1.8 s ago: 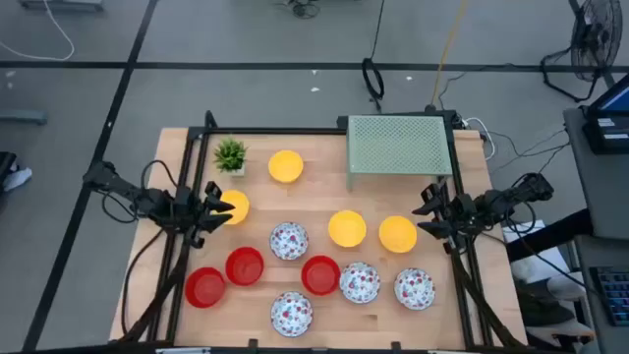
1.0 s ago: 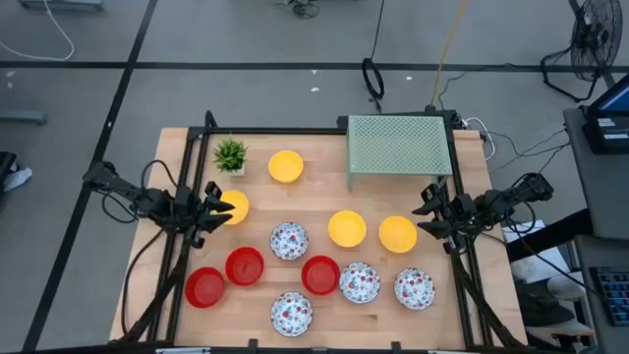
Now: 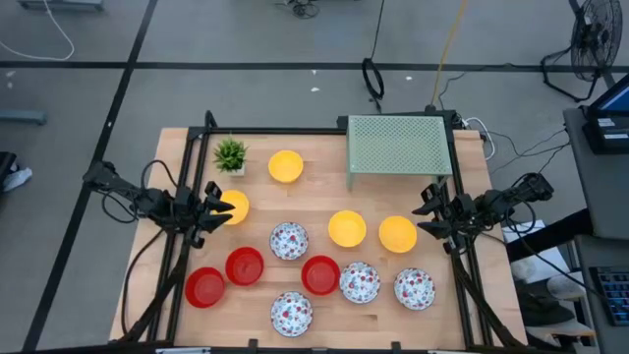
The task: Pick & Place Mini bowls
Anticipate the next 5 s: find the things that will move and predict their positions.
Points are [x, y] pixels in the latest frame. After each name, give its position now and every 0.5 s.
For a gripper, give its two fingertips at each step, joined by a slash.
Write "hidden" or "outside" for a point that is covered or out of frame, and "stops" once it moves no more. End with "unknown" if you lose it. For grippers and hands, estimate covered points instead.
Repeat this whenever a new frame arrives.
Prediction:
robot's left gripper: [234, 209]/[231, 217] [234, 209]/[231, 217] [234, 209]/[231, 217] [234, 209]/[231, 217] [234, 209]/[231, 217] [234, 208]/[231, 217] [231, 198]/[229, 207] [224, 188]/[224, 197] [212, 166]/[213, 174] [220, 178]/[219, 185] [222, 179]/[222, 187]
robot's right gripper: [414, 227]/[409, 217] [414, 227]/[409, 217] [414, 227]/[409, 217] [414, 227]/[409, 217] [414, 227]/[410, 217] [414, 227]/[410, 217] [413, 216]/[409, 207] [409, 205]/[408, 195] [386, 207]/[386, 197] [366, 213]/[368, 205] [372, 239]/[376, 231]

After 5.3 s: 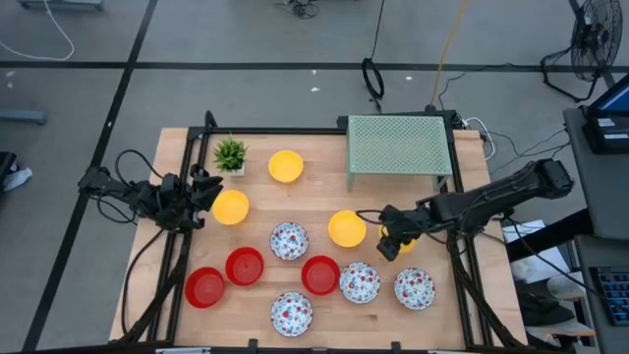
yellow mini bowl: [398, 234] [398, 234] [398, 232] [393, 226] [387, 202] [395, 151] [430, 146] [440, 145] [440, 140] [440, 134] [440, 133]
robot's left gripper: [222, 179]/[222, 187] [222, 178]/[221, 186] [222, 172]/[222, 180] [221, 169]/[223, 176] [222, 169]/[223, 176] [221, 169]/[223, 176] [221, 169]/[223, 176] [217, 166]/[219, 173] stops
robot's right gripper: [378, 249]/[385, 241] [387, 250]/[394, 241] [389, 250]/[393, 243] [391, 247]/[391, 247] [366, 212]/[366, 212] [386, 165]/[386, 165] [421, 159]/[421, 159] [428, 155]/[428, 155] [424, 146]/[424, 146] [421, 139]/[421, 139] [421, 141]/[426, 139]

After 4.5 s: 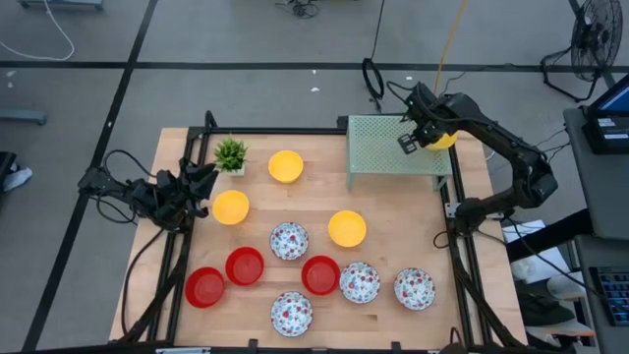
yellow mini bowl: [347, 228] [347, 228] [347, 228] [347, 228] [347, 228] [347, 228] [347, 228] [349, 228] [352, 226] [361, 201] [385, 146]
robot's right gripper: [421, 139]/[421, 139] [421, 141]/[426, 139] [415, 123]/[425, 117] [352, 178]/[352, 172] [351, 236]/[349, 226] [357, 251]/[354, 240] [362, 245]/[358, 235] [360, 244]/[358, 236] [357, 242]/[357, 240] [348, 226]/[348, 226] [377, 159]/[377, 159]

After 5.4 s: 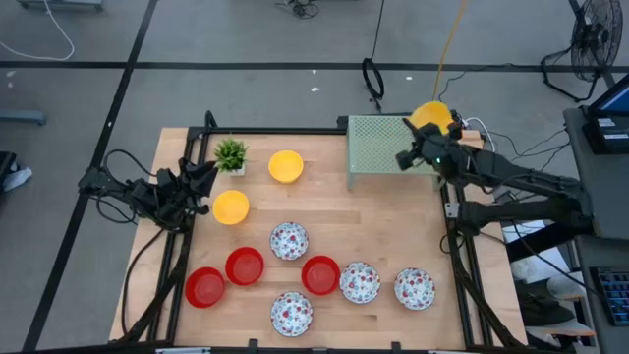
yellow mini bowl: [430, 119] [445, 118] [445, 121] [442, 123] [442, 125] [442, 130] hidden [442, 131] stops
robot's left gripper: [215, 162]/[217, 169] [215, 162]/[217, 169] [215, 162]/[217, 169] [215, 162]/[217, 169] [215, 162]/[217, 169] [215, 162]/[217, 169] [216, 165]/[219, 172] [217, 166]/[220, 173] [240, 173]/[245, 181] [272, 179]/[275, 187] [282, 178]/[283, 185]
robot's right gripper: [413, 130]/[413, 130] [431, 127]/[431, 127] [427, 130]/[427, 130] [426, 131]/[426, 130] [425, 131]/[427, 130] [423, 125]/[434, 121] [382, 123]/[390, 117] [331, 161]/[336, 152] [332, 177]/[335, 167] [340, 195]/[342, 184] [349, 194]/[352, 182]

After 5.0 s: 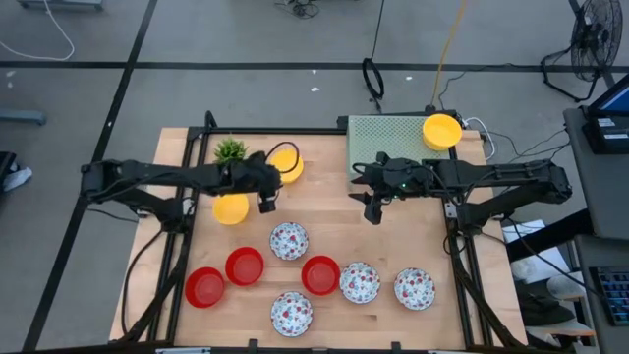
yellow mini bowl: [285, 166] [284, 167] [285, 173] [292, 200] [298, 228] [302, 252] [300, 259] [300, 261] [302, 264] [307, 260] [320, 231]
robot's left gripper: [282, 177]/[284, 185] [287, 176]/[288, 183] [286, 182]/[286, 186] [298, 198]/[298, 198] [295, 255]/[295, 255] [287, 269]/[286, 270] [285, 274]/[285, 274] [285, 275]/[285, 275] [285, 275]/[285, 275] [294, 269]/[286, 275] [321, 226]/[316, 242]
robot's right gripper: [349, 194]/[352, 182] [349, 194]/[352, 183] [349, 194]/[352, 183] [351, 199]/[352, 187] [337, 225]/[334, 212] [327, 249]/[321, 237] [323, 264]/[315, 253] [320, 268]/[311, 257] [318, 271]/[315, 268] [318, 271]/[318, 271] [327, 251]/[327, 251]

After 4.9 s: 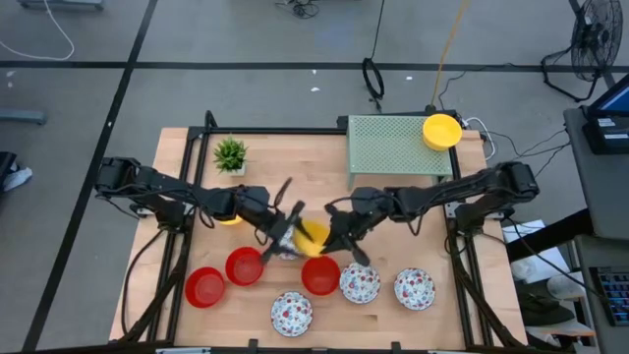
yellow mini bowl: [312, 238] [353, 205] [395, 146] [435, 117] [442, 123] hidden hidden hidden [440, 134] stops
robot's left gripper: [315, 243]/[306, 257] [320, 177]/[324, 192] [318, 178]/[322, 191] [317, 180]/[321, 193] [316, 181]/[321, 194] [316, 182]/[320, 195] [308, 177]/[314, 190] [263, 191]/[271, 200] [240, 211]/[248, 220] [233, 212]/[242, 220] [234, 219]/[239, 225]
robot's right gripper: [321, 254]/[321, 254] [351, 219]/[351, 219] [384, 159]/[384, 159] [416, 127]/[416, 127] [427, 132]/[427, 132] [424, 133]/[427, 132] [414, 127]/[424, 122] [367, 152]/[368, 143] [358, 177]/[357, 167] [356, 181]/[354, 171] [355, 189]/[353, 179]

